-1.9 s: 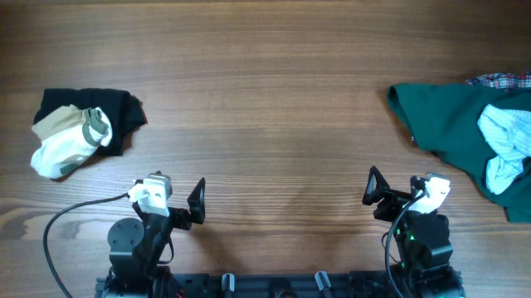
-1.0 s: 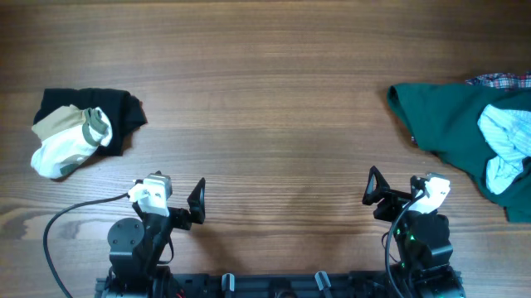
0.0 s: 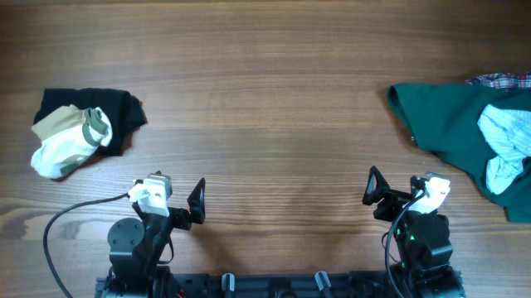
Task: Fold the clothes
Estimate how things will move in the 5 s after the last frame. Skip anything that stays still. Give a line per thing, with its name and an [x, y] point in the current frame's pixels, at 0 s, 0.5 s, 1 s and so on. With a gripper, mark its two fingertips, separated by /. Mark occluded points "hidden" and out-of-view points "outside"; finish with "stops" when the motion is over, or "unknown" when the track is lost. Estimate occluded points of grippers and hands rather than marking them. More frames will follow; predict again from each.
light blue striped pants: [507, 145] [507, 145] [507, 145] [507, 145] [507, 145] [508, 146] [509, 147] [509, 148] [495, 140] [457, 128] [412, 133]
robot's left gripper: [162, 173]/[202, 179] [177, 169]/[215, 183] [174, 152]/[211, 161] [187, 109]/[221, 100] [212, 124]/[253, 127] [215, 124]/[258, 130] [214, 124]/[257, 130] [213, 124]/[256, 130] [212, 123]/[255, 130] [212, 122]/[256, 129] [208, 127]/[252, 133]
robot's right gripper: [373, 169]/[410, 177] [380, 161]/[415, 173] [345, 159]/[375, 157] [357, 114]/[401, 119] [471, 91]/[494, 120] [482, 107]/[492, 120] [483, 93]/[505, 120] [497, 109]/[515, 134] [503, 101]/[504, 102] [424, 75]/[425, 76] [400, 95]/[401, 95]

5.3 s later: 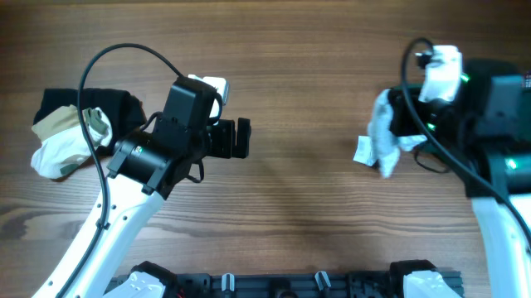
light blue striped pants: [385, 137] [322, 144] [305, 153] [301, 147] [285, 124] [274, 110] [281, 115] [296, 132] [304, 147] [307, 151] [301, 150]
robot's left gripper: [204, 124]/[248, 129] [191, 121]/[236, 123] [193, 122]/[235, 124] [192, 119]/[237, 121] [193, 117]/[237, 119] [192, 119]/[237, 121] [192, 119]/[237, 121] [196, 115]/[240, 118] [219, 131]/[257, 133] [245, 129]/[265, 135] [249, 143]/[249, 143]
robot's right gripper: [385, 95]/[385, 95] [274, 121]/[302, 107] [294, 137]/[313, 134] [289, 128]/[290, 128] [251, 82]/[266, 72] [279, 126]/[307, 117] [311, 145]/[312, 145] [320, 147]/[321, 147] [332, 150]/[350, 150] stops

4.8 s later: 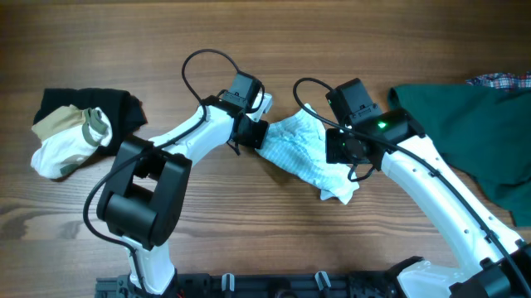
light blue striped pants: [307, 151] [292, 149] [291, 150] [284, 139] [281, 130] [253, 130] [248, 124] [245, 118] [243, 115] [241, 112] [238, 110]
robot's left gripper: [258, 138]/[258, 138] [241, 129]/[241, 129] [239, 129]/[239, 129] [239, 114]/[239, 114] [236, 89]/[236, 89] [233, 91]/[234, 91] [229, 85]/[229, 85] [227, 82]/[227, 82] [227, 79]/[227, 79] [227, 74]/[227, 74] [223, 70]/[224, 70]
robot's right gripper: [331, 150]/[351, 150] [324, 168]/[346, 167] [318, 181]/[338, 179] [330, 177]/[331, 177] [335, 137]/[341, 136] [316, 146]/[333, 143] [248, 141]/[267, 150] [249, 134]/[271, 142] [251, 122]/[272, 118] [242, 135]/[258, 126] [255, 131]/[256, 130]

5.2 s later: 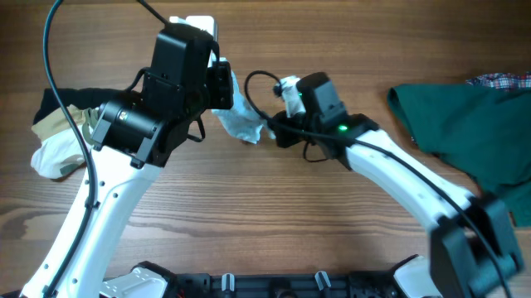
light blue striped pants: [237, 109] [221, 118] [207, 126] [207, 126] [207, 126] [237, 113] [255, 114] [268, 120] [281, 127] stops
robot's left gripper: [216, 71]/[217, 71] [196, 54]/[199, 53] [200, 61]/[209, 59] [207, 103]/[226, 104] [207, 110]/[222, 111] [251, 89]/[251, 89] [312, 50]/[312, 50] [321, 63]/[321, 63] [243, 73]/[272, 68] [225, 67]/[236, 67] [261, 96]/[261, 96]
robot's right gripper: [271, 121]/[271, 121] [312, 95]/[312, 94] [286, 113]/[307, 108] [302, 125]/[329, 129] [320, 122]/[347, 130] [330, 120]/[357, 130] [380, 113]/[403, 129] [380, 113]/[403, 128] [380, 113]/[403, 128] [341, 125]/[363, 131] [339, 128]/[361, 135]

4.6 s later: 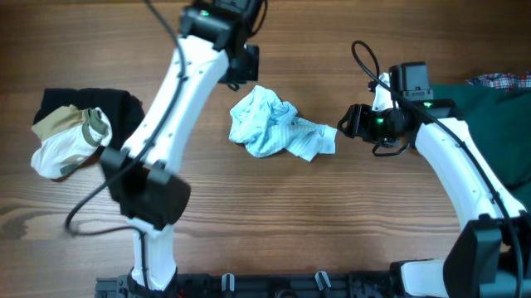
light blue striped pants: [277, 126] [277, 126] [253, 114] [239, 107] [245, 113] [253, 120] [255, 120] [256, 120] [253, 132] [252, 132] [246, 137]
robot's left gripper: [234, 76]/[239, 76] [264, 96]/[264, 96] [235, 92]/[235, 92] [210, 89]/[210, 89] [213, 94]/[213, 94] [208, 95]/[215, 95] [201, 102]/[213, 101] [221, 138]/[231, 137] [212, 159]/[212, 159] [211, 158]/[211, 158] [196, 162]/[198, 162]
robot's right gripper: [339, 126]/[362, 132] [339, 128]/[361, 135] [338, 127]/[361, 132] [298, 104]/[301, 104] [273, 118]/[273, 118] [312, 153]/[313, 153] [301, 133]/[317, 134] [299, 133]/[314, 134] [297, 127]/[312, 128] [275, 112]/[276, 113] [295, 108]/[295, 108]

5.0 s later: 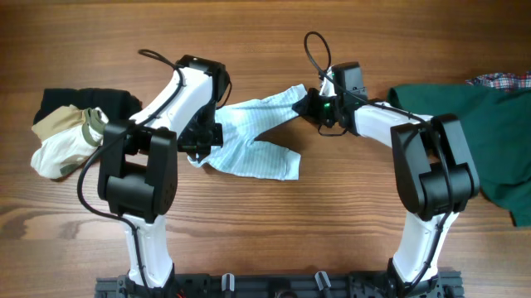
light blue striped pants: [246, 137] [252, 137] [256, 137] [256, 137] [256, 137] [257, 138] [258, 139] [255, 136] [252, 133] [249, 133] [244, 136]
robot's left gripper: [196, 162]/[198, 162] [184, 157]/[191, 157] [212, 104]/[217, 104] [229, 107]/[230, 107] [229, 105]/[231, 105] [230, 104]/[232, 104] [224, 98]/[224, 98] [204, 93]/[216, 92] [193, 100]/[213, 97] [215, 142]/[225, 141] [205, 165]/[216, 162]
robot's right gripper: [295, 108]/[295, 108] [299, 118]/[311, 123] [312, 137]/[327, 141] [298, 157]/[302, 157] [296, 164]/[297, 163] [290, 167]/[292, 166] [309, 174]/[309, 174] [310, 171]/[318, 171] [302, 154]/[327, 151] stops

